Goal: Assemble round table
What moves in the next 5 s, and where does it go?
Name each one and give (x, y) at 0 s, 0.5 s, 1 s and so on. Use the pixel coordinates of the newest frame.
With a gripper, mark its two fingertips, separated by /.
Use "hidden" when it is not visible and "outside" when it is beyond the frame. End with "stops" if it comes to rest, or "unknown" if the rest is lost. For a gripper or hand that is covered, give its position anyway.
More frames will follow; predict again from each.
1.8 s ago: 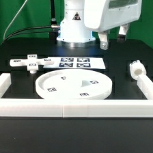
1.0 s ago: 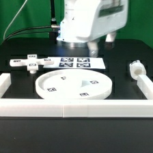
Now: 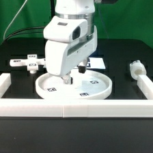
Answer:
white round tabletop: (74, 85) (74, 85) (74, 85) (81, 84) (96, 86) (101, 88) (104, 89) stops
gripper: (69, 84)/(80, 74) (67, 89)/(78, 78) (70, 87)/(77, 80) (74, 87)/(80, 80) (93, 89)/(98, 82) (101, 91)/(105, 84) (100, 92)/(106, 83) (98, 80)/(107, 70) (105, 67)/(120, 61) (104, 67)/(121, 62) (115, 64)/(139, 63)

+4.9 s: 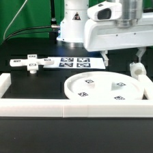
white cylindrical table leg: (137, 69) (137, 69) (137, 69) (137, 69) (137, 69) (137, 69) (138, 69) (136, 64) (134, 53) (138, 52) (137, 46)
gripper: (111, 65)/(134, 63) (128, 63)/(152, 63) (126, 65)/(150, 64) (127, 63)/(151, 63) (127, 65)/(150, 66) (125, 70)/(148, 71) (129, 74)/(147, 74) (131, 73)/(145, 73) (126, 53)/(141, 53) (130, 57)/(145, 57) (131, 48)/(148, 47)

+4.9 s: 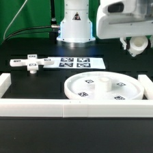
white cylindrical table leg: (138, 46) (136, 49) (134, 52) (131, 55) (119, 56) (107, 57) (102, 58) (106, 60) (105, 62) (104, 64) (103, 64)
gripper: (130, 49)/(146, 47) (134, 52)/(151, 50) (128, 47)/(146, 45) (123, 49)/(140, 48) (109, 49)/(125, 48) (97, 50)/(114, 50) (92, 52)/(109, 51) (99, 53)/(116, 52) (97, 57)/(114, 56) (96, 60)/(113, 59) (91, 61)/(117, 60)

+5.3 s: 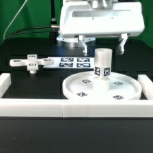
gripper: (90, 55)/(117, 54) (92, 47)/(119, 46) (93, 51)/(119, 48) (95, 55)/(121, 50) (92, 57)/(117, 52) (90, 59)/(115, 53) (95, 58)/(111, 55) (95, 58)/(111, 55) (95, 57)/(110, 57) (102, 56)/(112, 59) (103, 56)/(113, 60)

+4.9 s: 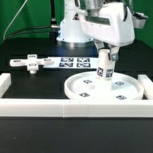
gripper: (103, 56)/(113, 60) (98, 57)/(118, 59) (94, 57)/(121, 56) (93, 59)/(120, 54) (97, 63)/(118, 56) (98, 65)/(114, 56) (106, 67)/(111, 58) (112, 66)/(108, 58) (112, 67)/(101, 59) (108, 65)/(101, 61) (107, 66)/(102, 61)

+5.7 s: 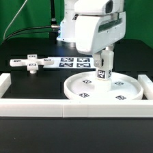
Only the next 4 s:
gripper: (100, 66)/(107, 61) (98, 66)/(111, 62) (95, 65)/(112, 63) (97, 63)/(112, 64) (100, 63)/(112, 66) (103, 62)/(112, 66) (98, 62)/(117, 66) (95, 64)/(120, 65) (95, 65)/(121, 62)

